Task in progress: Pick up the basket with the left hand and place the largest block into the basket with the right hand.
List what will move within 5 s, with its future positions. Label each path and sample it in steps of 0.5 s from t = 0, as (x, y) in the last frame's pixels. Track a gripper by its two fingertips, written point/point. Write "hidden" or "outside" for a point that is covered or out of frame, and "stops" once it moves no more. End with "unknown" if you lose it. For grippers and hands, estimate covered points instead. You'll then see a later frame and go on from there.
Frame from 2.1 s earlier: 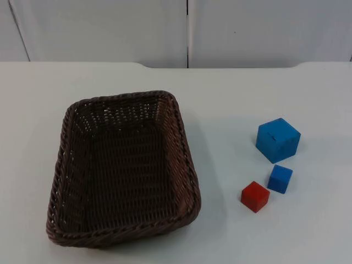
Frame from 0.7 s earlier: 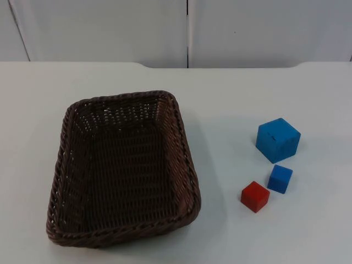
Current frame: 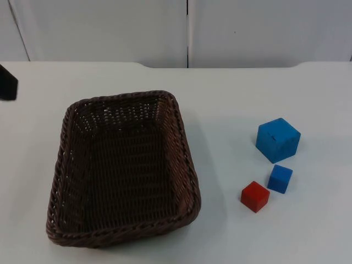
dark brown wicker basket: (124, 168) (124, 168) (124, 168) (124, 168) (124, 168) (124, 168) (119, 165) (115, 150) (111, 145) (108, 148) (108, 148)
left black gripper: (14, 97)/(0, 114) (40, 91)/(0, 108) (60, 110)/(0, 128) (80, 141)/(19, 157) (82, 155)/(35, 166) (84, 169)/(50, 174) (80, 168)/(60, 165) (76, 144)/(57, 142) (72, 135)/(53, 132) (69, 137)/(50, 134) (69, 137)/(50, 135)

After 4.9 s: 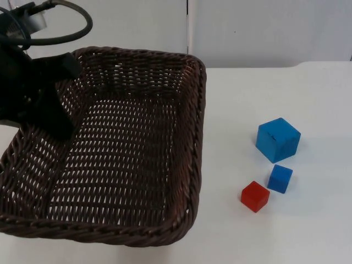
large blue cube: (278, 140) (278, 140) (278, 140) (278, 140) (278, 140) (278, 140) (278, 140) (278, 140) (278, 140) (278, 140) (291, 105)
right black gripper: outside outside outside outside outside (283, 68)/(345, 54) (267, 98)/(325, 83) (257, 137)/(309, 121) (249, 148)/(301, 132) (241, 153)/(294, 135) (256, 116)/(306, 99)

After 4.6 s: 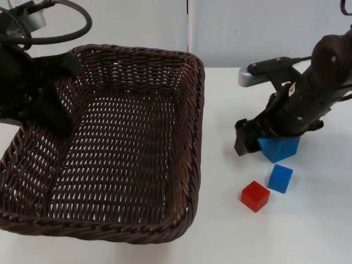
large blue cube: (278, 140) (295, 96) (311, 52) (308, 29) (276, 37) (245, 43) (215, 48) (185, 57) (160, 78) (143, 101) (146, 108)
right black gripper: (240, 154)/(293, 136) (260, 107)/(309, 90) (280, 60)/(325, 44) (279, 36)/(321, 20) (244, 46)/(288, 28) (213, 51)/(256, 33) (183, 54)/(226, 39) (155, 62)/(196, 48) (129, 82)/(173, 69) (111, 103)/(160, 91) (128, 103)/(169, 92)

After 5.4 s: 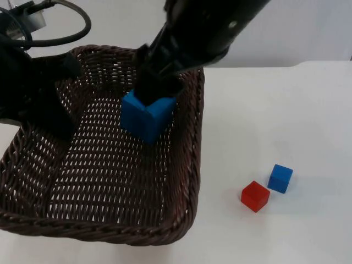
dark brown wicker basket: (107, 146) (107, 150) (107, 151) (107, 154) (117, 152) (139, 141) (158, 132) stops
large blue cube: (148, 113) (149, 116) (149, 116) (150, 121) (155, 124) (169, 117) (180, 111) (182, 113) (185, 114) stops
left black gripper: (70, 138)/(51, 135) (70, 140)/(52, 137) (70, 140)/(51, 137) (72, 143)/(53, 141) (85, 145)/(67, 143) (107, 138)/(90, 136) (125, 128)/(106, 128) (127, 107)/(90, 114) (129, 86)/(74, 100) (116, 92)/(54, 103) (108, 95)/(42, 106)
right black gripper: (142, 103)/(177, 94) (184, 77)/(240, 64) (247, 71)/(316, 66) (286, 53)/(351, 52) (290, 48)/(351, 47) (290, 48)/(351, 47) (289, 45)/(351, 44) (285, 32)/(351, 30) (281, 19)/(351, 16) stops

